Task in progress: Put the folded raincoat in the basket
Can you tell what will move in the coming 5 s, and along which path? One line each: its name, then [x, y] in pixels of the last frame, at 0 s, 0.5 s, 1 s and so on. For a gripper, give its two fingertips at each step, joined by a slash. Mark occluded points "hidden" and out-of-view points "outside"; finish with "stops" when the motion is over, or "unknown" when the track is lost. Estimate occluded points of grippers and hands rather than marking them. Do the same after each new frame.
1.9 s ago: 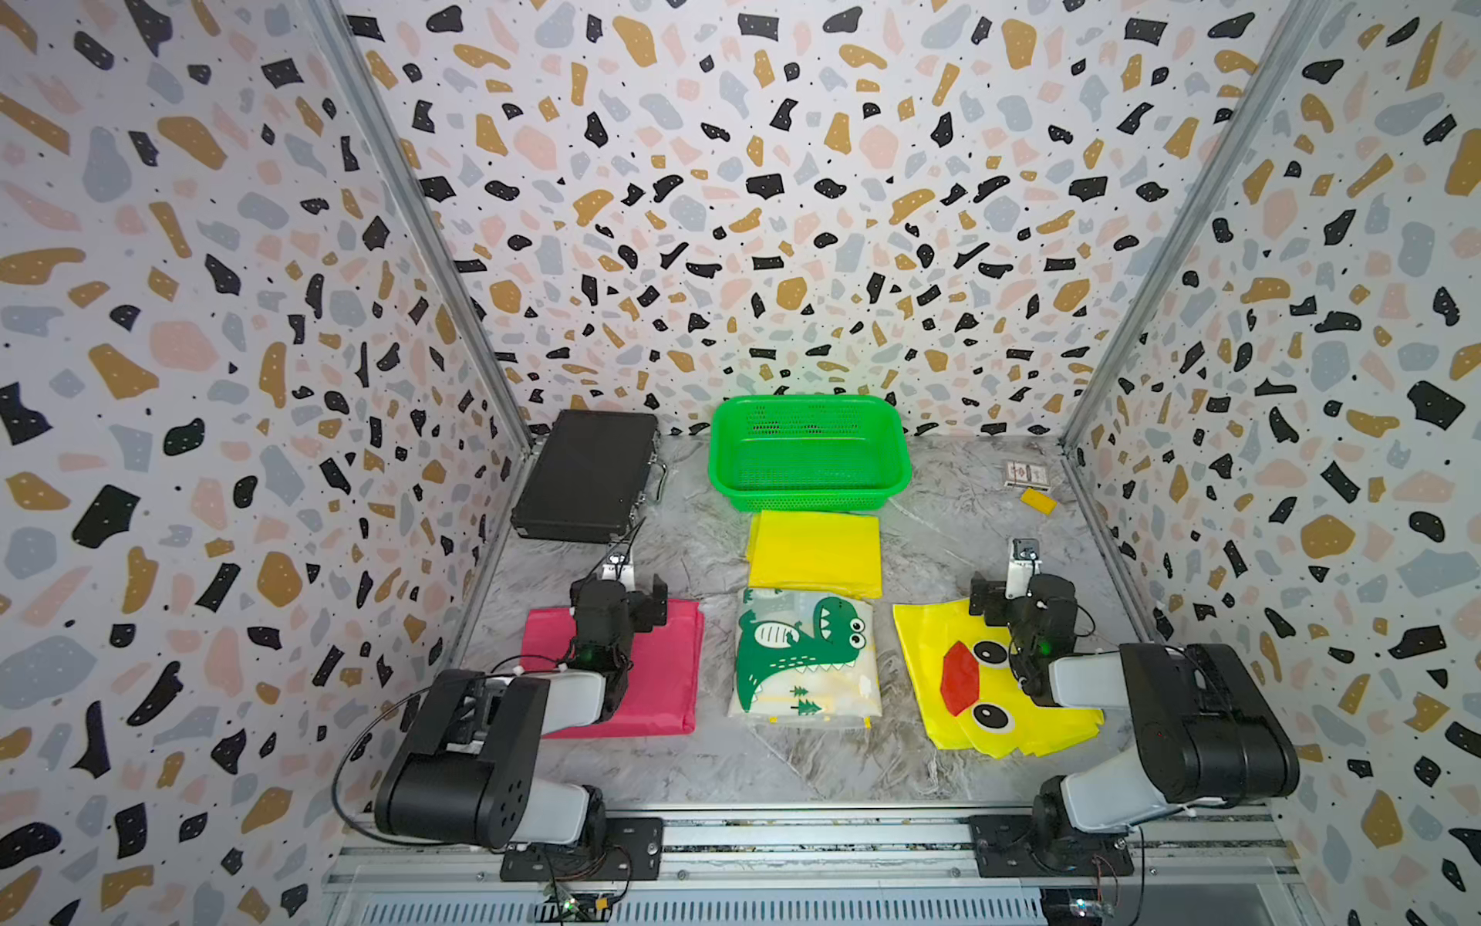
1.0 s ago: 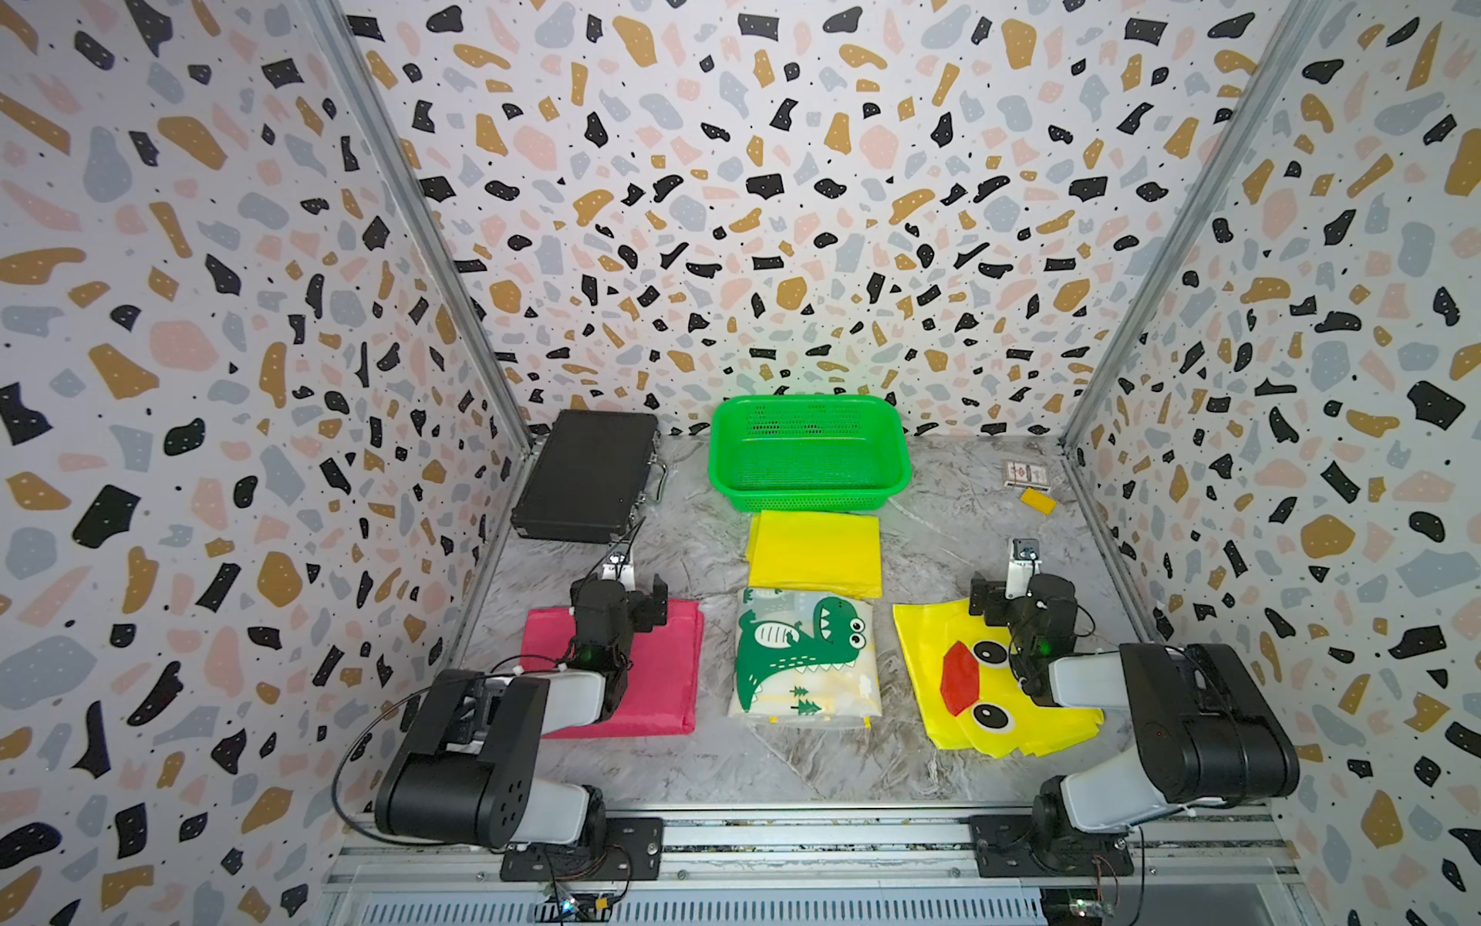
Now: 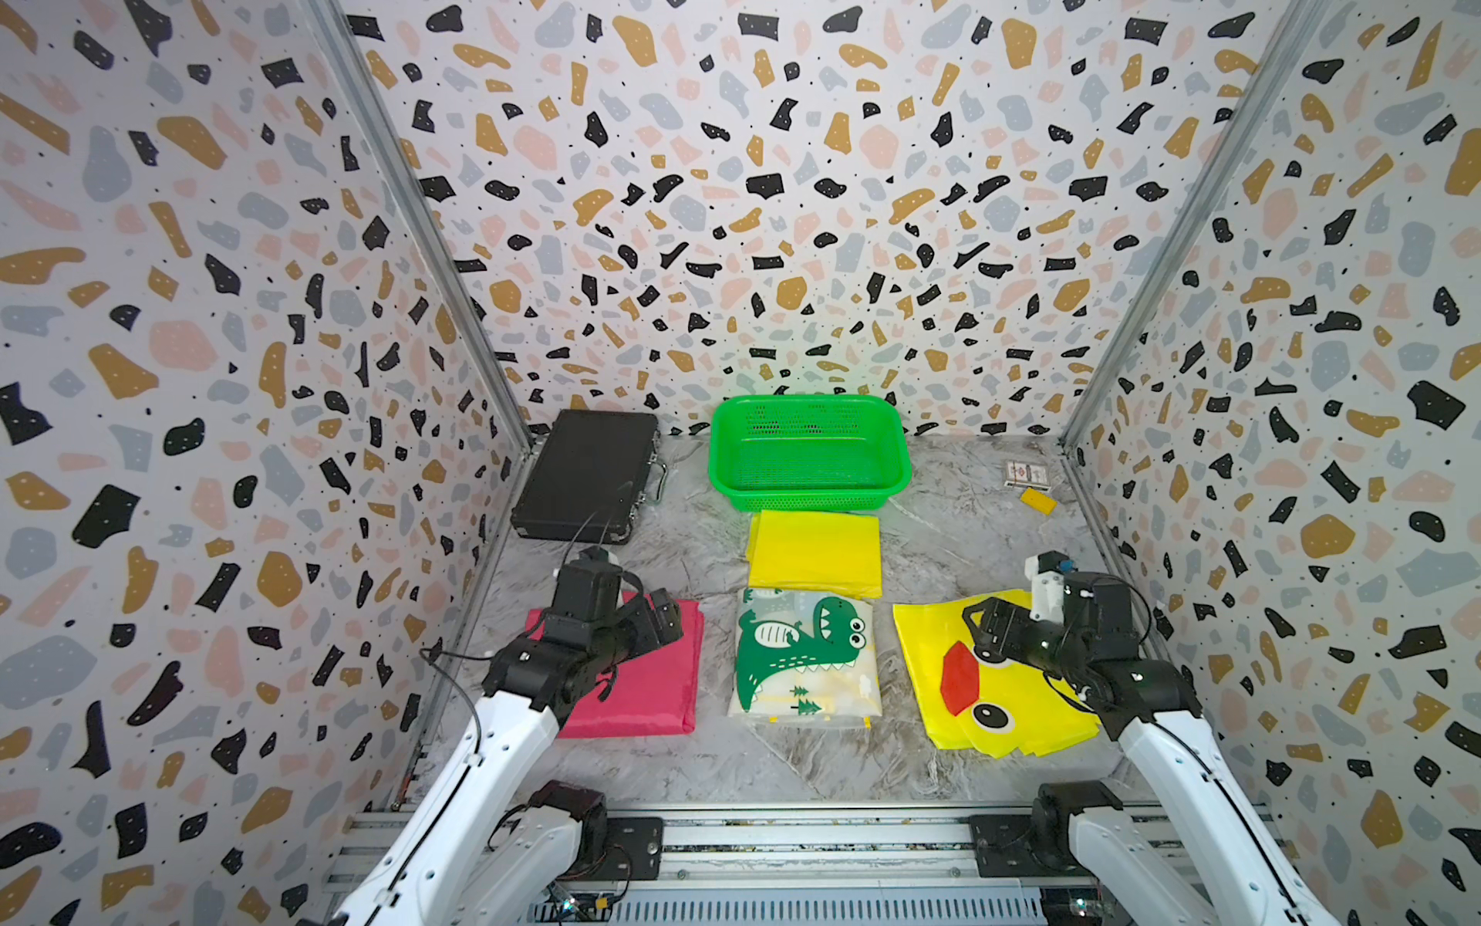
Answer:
dinosaur print raincoat: [808, 657] [808, 657] [808, 657] [808, 657] [808, 657] [808, 657] [808, 658] [810, 660] [815, 646] [824, 593] [840, 503]
robot's left gripper: [620, 633]/[677, 609] [642, 672]/[703, 655] [679, 671]/[737, 659] [707, 661]/[760, 651] [717, 665]/[768, 655] [733, 667]/[776, 660] [747, 664]/[772, 661] [764, 658]/[771, 658] [765, 652]/[773, 651] [775, 597]/[783, 596] [814, 506]/[822, 504]
robot's right gripper: [964, 611]/[1002, 627] [946, 662]/[980, 676] [908, 672]/[942, 682] [878, 672]/[913, 680] [855, 668]/[891, 674] [843, 671]/[877, 676] [845, 669]/[864, 672] [854, 670]/[857, 670] [863, 662]/[866, 662] [873, 614]/[876, 614] [891, 528]/[894, 529]

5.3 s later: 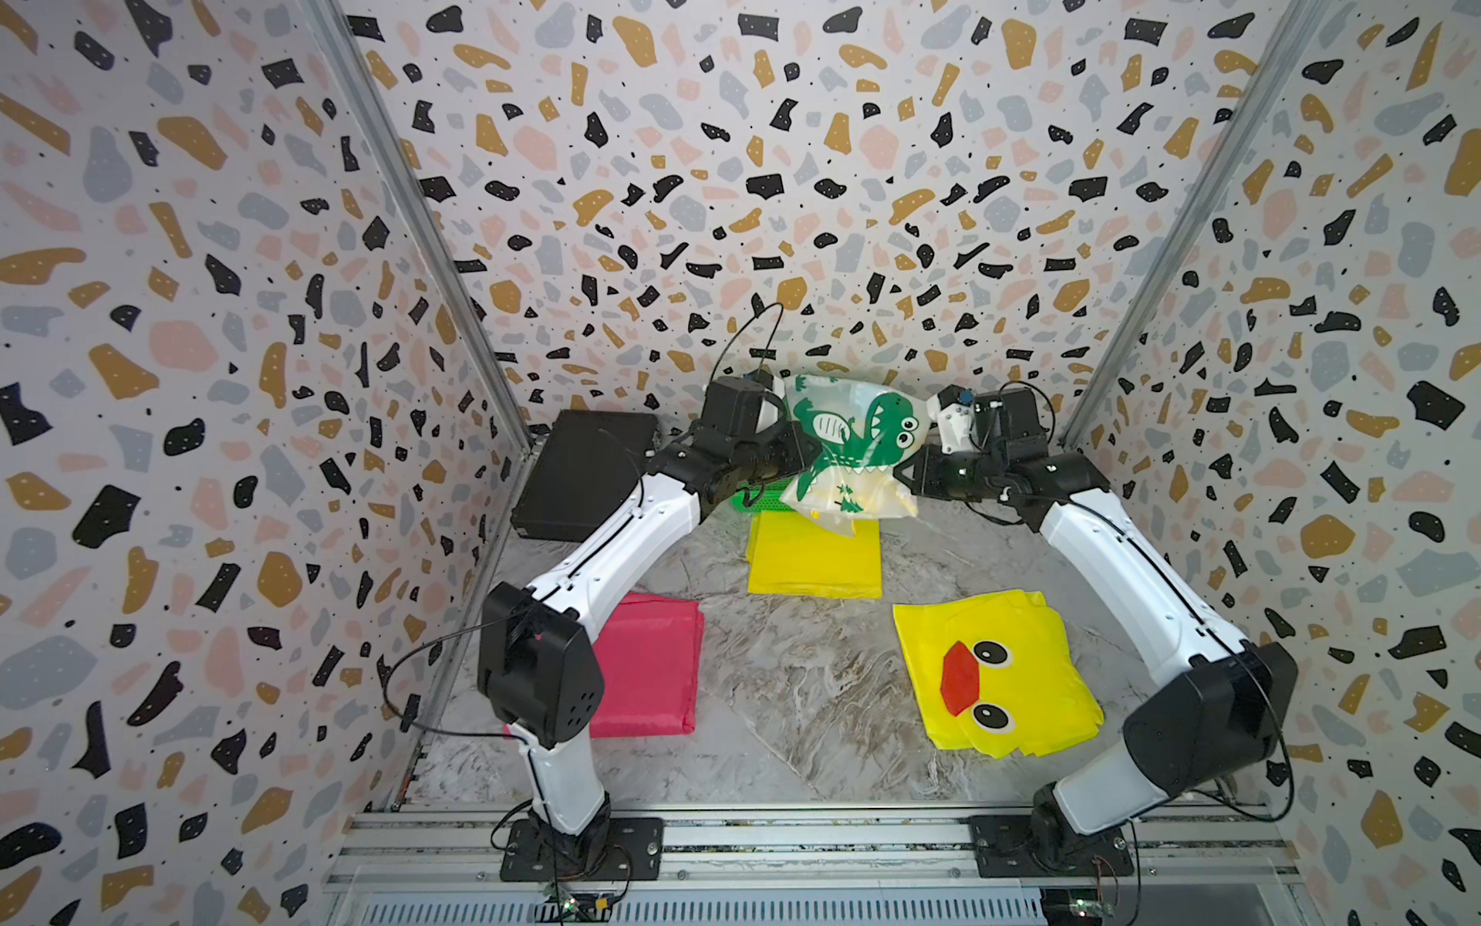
dinosaur print raincoat: [849, 449] [823, 427] [808, 439] [802, 452] stops
robot's left gripper: [817, 449]/[823, 447] [788, 420]/[792, 417] [778, 444]/[784, 439] [739, 441]/[771, 424] [740, 434]/[773, 416] [723, 494]/[760, 476] [730, 555]/[774, 539] [714, 621]/[761, 607] [708, 632]/[755, 619] stops
robot's right gripper: [893, 471]/[896, 471] [859, 432]/[861, 433] [846, 452]/[857, 457] [859, 435]/[882, 441] [885, 454]/[913, 456] [917, 564]/[947, 566] [927, 632]/[960, 640] [908, 679]/[947, 686] [894, 692]/[930, 697] [880, 691]/[911, 694] [903, 664]/[933, 665]

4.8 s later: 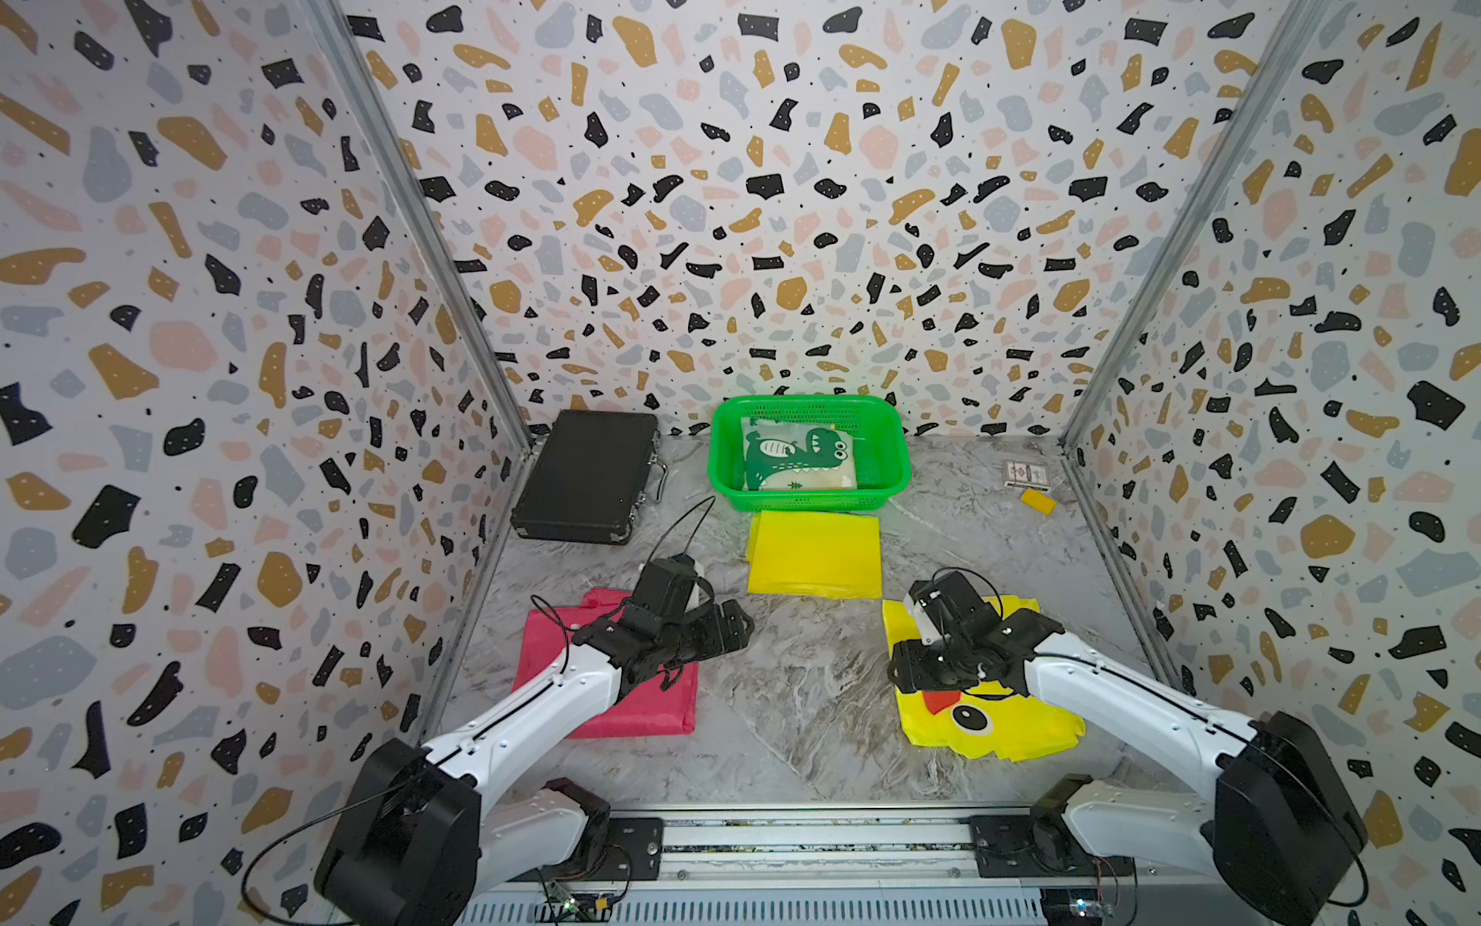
yellow duck raincoat: [979, 678] [979, 678] [955, 680] [939, 683] [937, 683] [919, 684] [904, 687] [900, 688] stops
robot's left gripper: [706, 640]/[752, 625] [704, 638]/[750, 623] [703, 640]/[750, 624] [702, 647]/[749, 631] [702, 653]/[748, 637] [704, 658]/[750, 642] [714, 661]/[757, 646] [757, 667]/[801, 657] [782, 666]/[824, 659] [794, 664]/[832, 660] [813, 671]/[829, 670]
robot's right gripper: [889, 673]/[920, 673] [910, 681]/[935, 683] [877, 696]/[899, 697] [876, 669]/[893, 669] [898, 686]/[906, 687] [869, 690]/[876, 690] [847, 693]/[864, 692] [960, 664]/[1003, 674] [951, 693]/[993, 708] [940, 696]/[978, 712] [942, 698]/[960, 707]

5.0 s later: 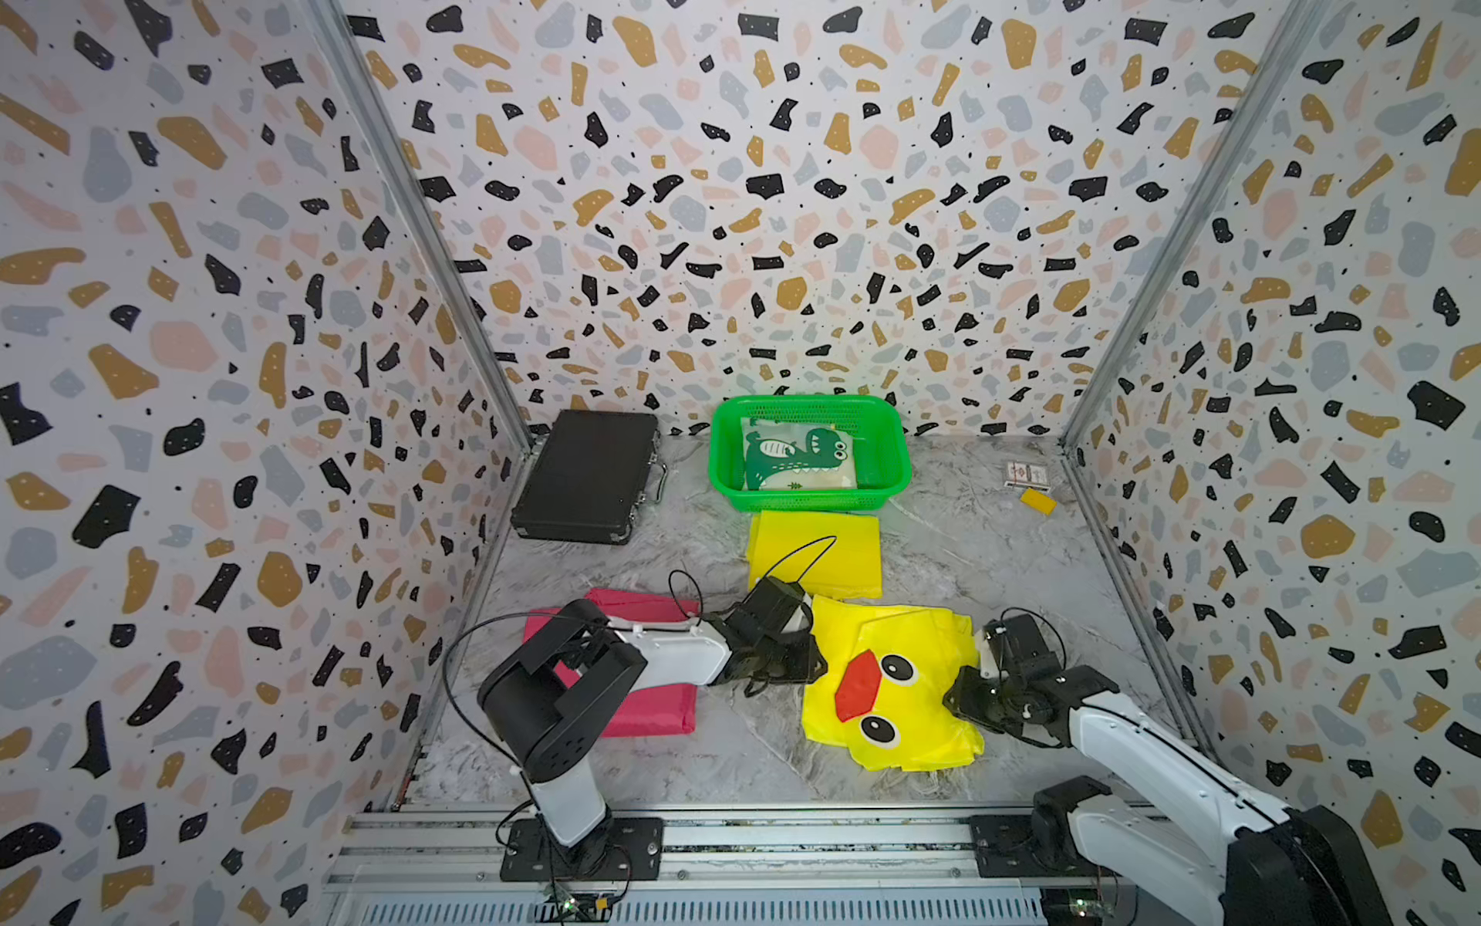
yellow duck raincoat: [891, 683] [893, 690] [891, 669] [873, 624] [845, 544] [824, 466] [815, 438] [810, 442] stops
robot's left gripper: [813, 671]/[827, 670] [819, 677]/[821, 677] [813, 650]/[815, 650] [800, 617]/[801, 617] [770, 536]/[772, 535] [766, 460]/[768, 459] [760, 437]/[762, 436] [751, 453]/[758, 450] [730, 444]/[763, 429] [760, 449]/[786, 434] [764, 463]/[788, 449]
robot's right gripper: [943, 700]/[958, 707] [951, 706]/[952, 707] [952, 682]/[953, 682] [937, 633]/[939, 634] [904, 547]/[905, 548] [876, 469]/[877, 470] [864, 444]/[865, 444] [857, 448]/[861, 451] [868, 435]/[885, 445] [858, 442]/[862, 444] [844, 474]/[851, 476]

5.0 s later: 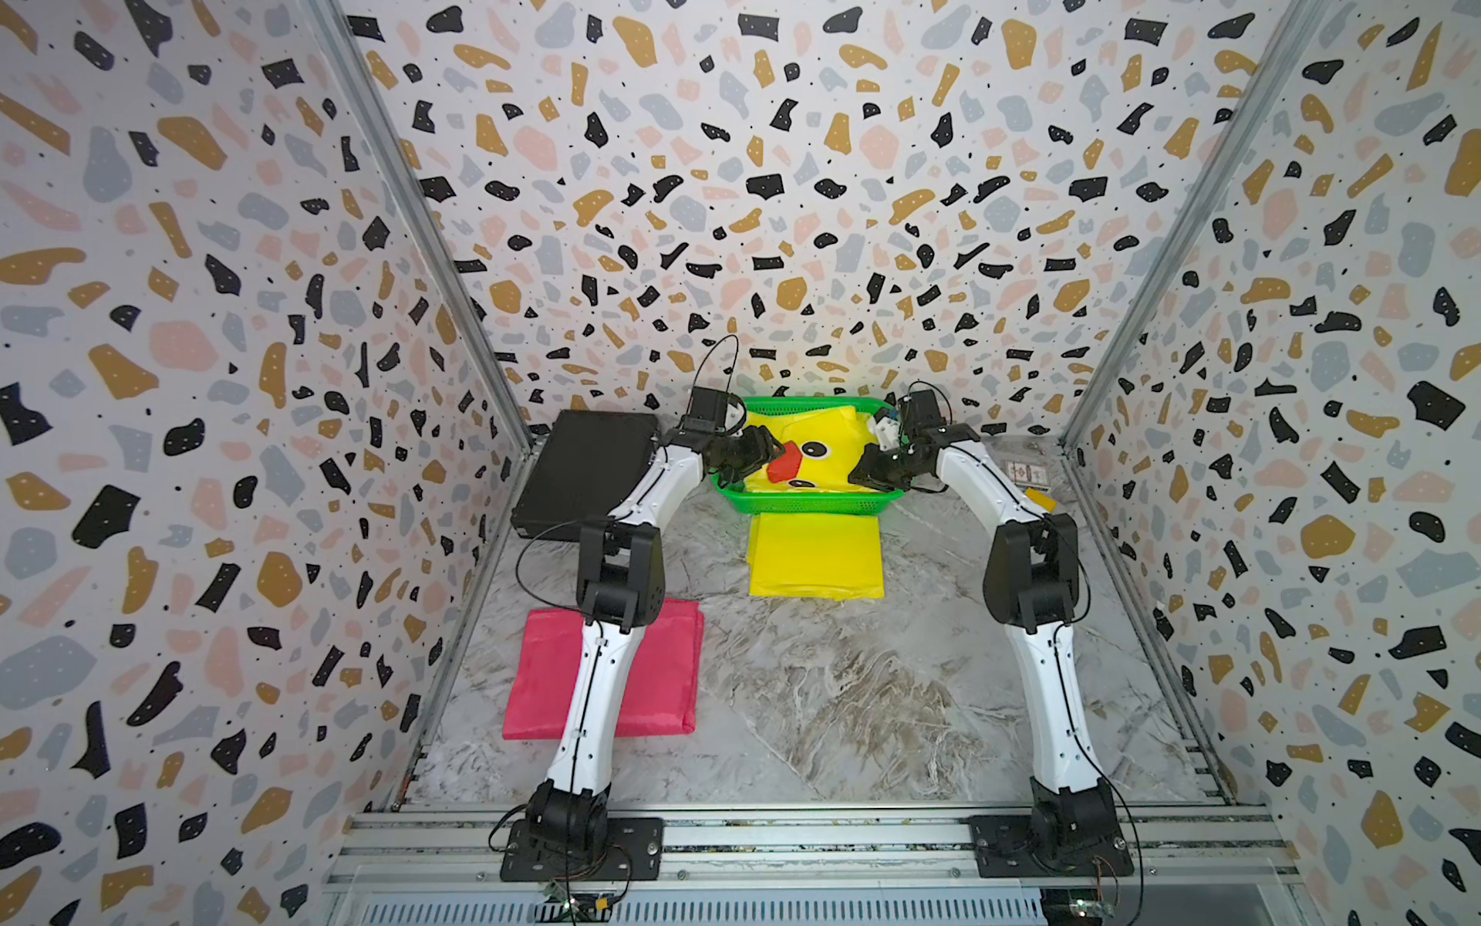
pink folded raincoat: [606, 667] [606, 667] [606, 667] [606, 667] [606, 667] [606, 667] [606, 667] [606, 667] [608, 667] [687, 683] [789, 688]
robot's left gripper: [765, 464]/[788, 450] [755, 455]/[780, 439] [732, 418]/[766, 400] [679, 545]/[721, 524] [632, 633]/[681, 607] [609, 638]/[665, 608] [587, 637]/[644, 605] [584, 636]/[642, 603] [593, 632]/[650, 600] [607, 629]/[662, 598] [637, 640]/[687, 609]
robot's right gripper: [845, 474]/[850, 476] [836, 471]/[850, 476] [855, 464]/[872, 467] [850, 563]/[872, 566] [791, 622]/[820, 624] [730, 658]/[763, 658] [689, 658]/[727, 660] [670, 657]/[703, 660] [687, 662]/[691, 662] [756, 676]/[757, 676] [875, 693]/[899, 688]

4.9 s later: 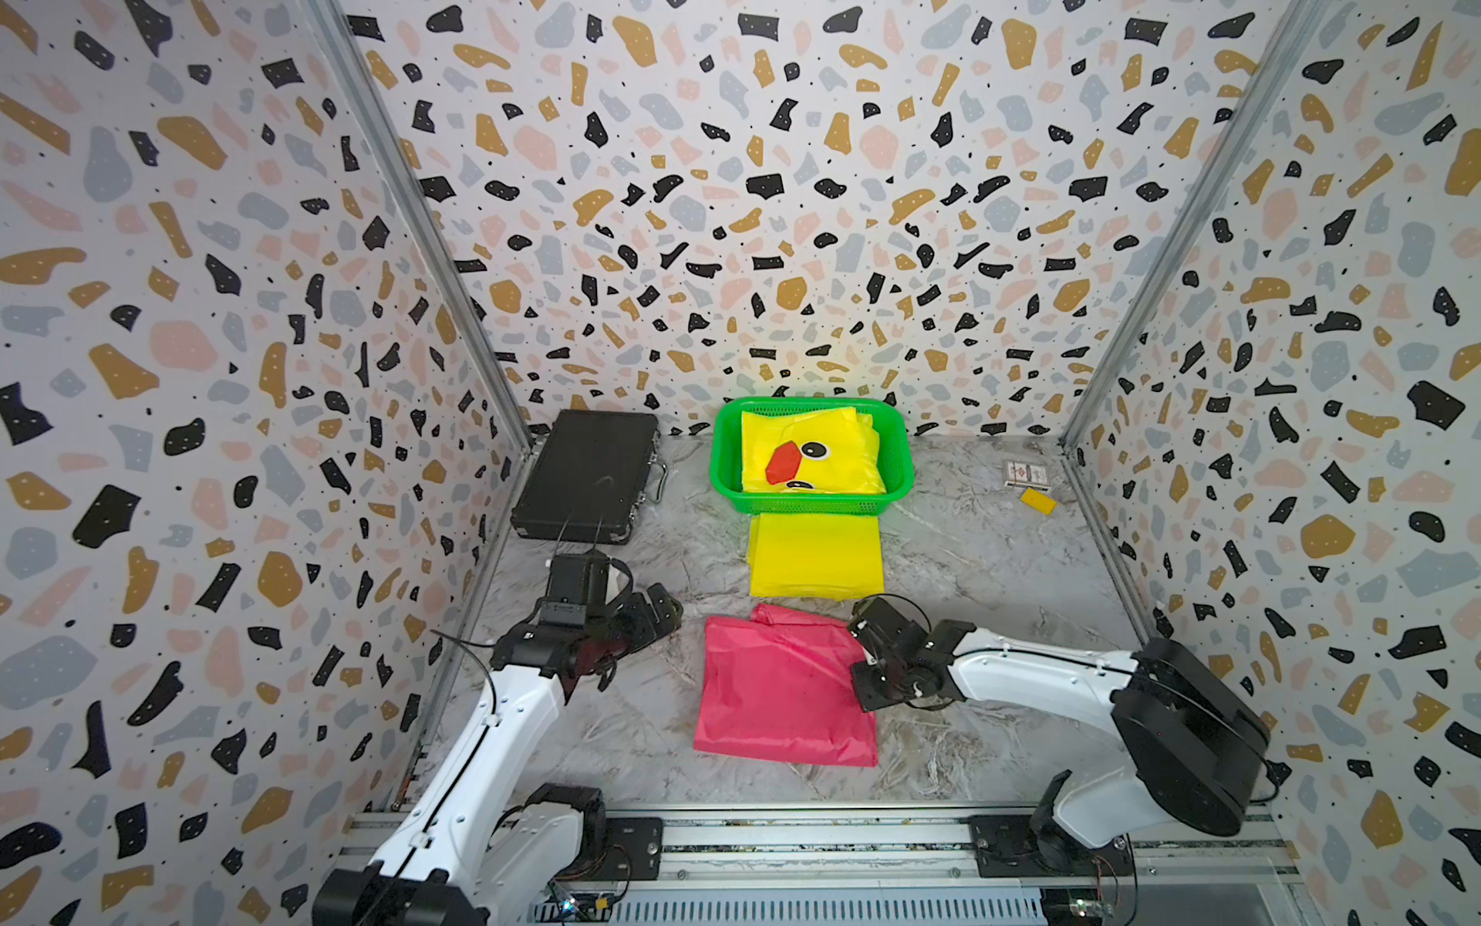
pink folded raincoat: [787, 688] [798, 691] [801, 692] [801, 692] [801, 692] [802, 695] [805, 692] [817, 579] [817, 458] [813, 451] [811, 448]
robot's left gripper: [630, 639]/[680, 608] [681, 662]/[733, 644] [683, 695]/[734, 678] [693, 710]/[744, 697] [708, 701]/[755, 691] [732, 695]/[756, 690] [745, 689]/[746, 689] [765, 568]/[766, 567] [776, 453]/[777, 453] [774, 440]/[775, 439] [752, 452]/[782, 438]
robot's right gripper: [864, 688]/[867, 687] [888, 681]/[941, 678] [876, 712]/[920, 718] [867, 709]/[907, 717] [859, 700]/[891, 708] [855, 698]/[876, 704] [871, 701]/[871, 701] [875, 583]/[875, 583] [870, 464]/[870, 464] [864, 442]/[864, 442] [864, 436]/[874, 448]

